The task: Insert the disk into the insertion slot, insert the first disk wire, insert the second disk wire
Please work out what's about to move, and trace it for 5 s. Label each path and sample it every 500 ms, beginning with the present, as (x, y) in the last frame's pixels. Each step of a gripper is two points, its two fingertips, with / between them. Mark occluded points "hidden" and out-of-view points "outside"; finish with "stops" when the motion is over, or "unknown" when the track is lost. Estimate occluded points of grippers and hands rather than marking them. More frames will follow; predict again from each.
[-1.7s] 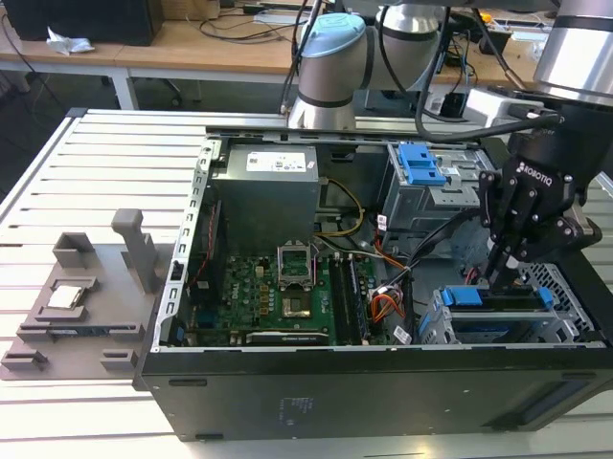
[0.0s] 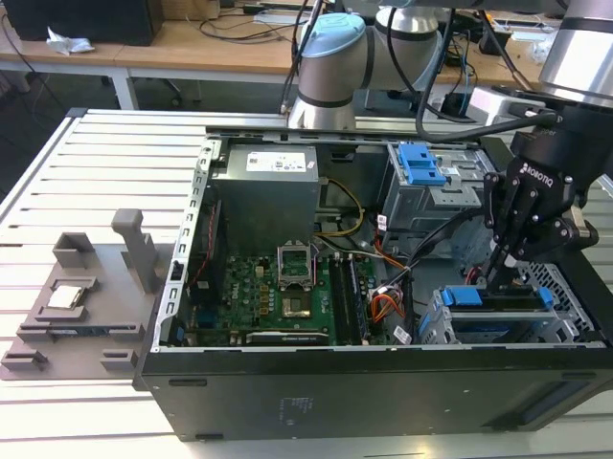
gripper: (498, 276)/(501, 279) (505, 276)/(507, 279) (507, 279)/(510, 282) (504, 275)/(507, 278) (505, 276)/(508, 279) (504, 277)/(507, 280) (506, 275)/(508, 279) (509, 281)/(511, 285) (511, 281)/(513, 285) (510, 282)/(512, 286) (507, 284)/(509, 288)

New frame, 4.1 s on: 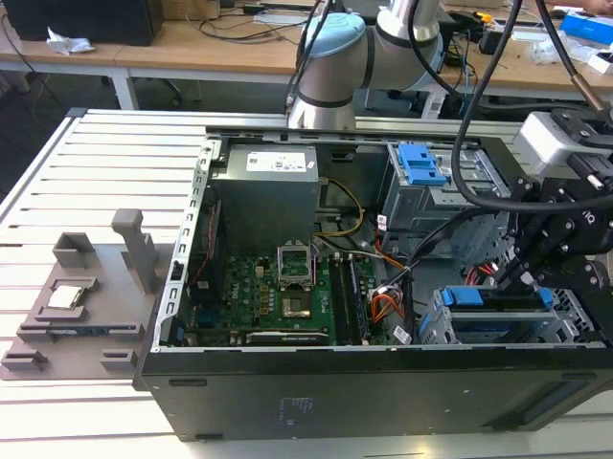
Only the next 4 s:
gripper: (511, 281)/(513, 285) (510, 283)/(512, 287) (506, 285)/(508, 288) (506, 285)/(508, 289) (505, 285)/(508, 290) (508, 277)/(514, 287) (505, 275)/(509, 281) (500, 283)/(501, 283) (500, 285)/(500, 285)

